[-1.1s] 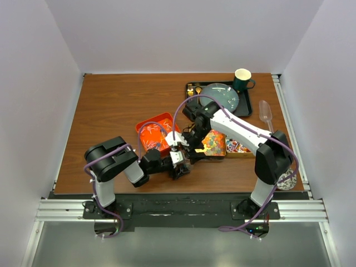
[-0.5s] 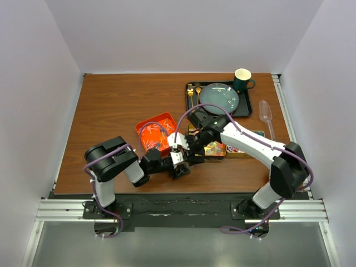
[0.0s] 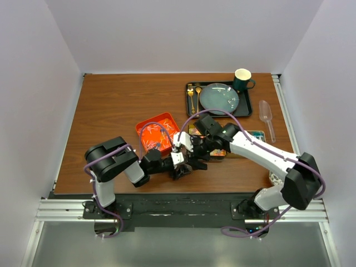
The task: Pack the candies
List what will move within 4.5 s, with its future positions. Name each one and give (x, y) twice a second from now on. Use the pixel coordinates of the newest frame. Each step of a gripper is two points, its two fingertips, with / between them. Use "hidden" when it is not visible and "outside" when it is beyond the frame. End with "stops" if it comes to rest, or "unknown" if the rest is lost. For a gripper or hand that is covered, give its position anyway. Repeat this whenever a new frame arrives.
robot's left gripper: (187, 159)/(190, 170) (186, 158)/(190, 170) (186, 158)/(190, 170) (186, 158)/(190, 170) (187, 160)/(191, 171) (187, 158)/(191, 170) (187, 158)/(191, 170) (188, 158)/(191, 170) (183, 155)/(188, 172) (169, 145)/(175, 162)
robot's right gripper: (193, 169)/(192, 154) (199, 167)/(199, 150) (189, 160)/(183, 145) (193, 164)/(185, 150) (203, 170)/(196, 156) (204, 165)/(200, 150) (192, 163)/(185, 148) (191, 164)/(187, 152) (190, 163)/(187, 151) (193, 153)/(195, 135)

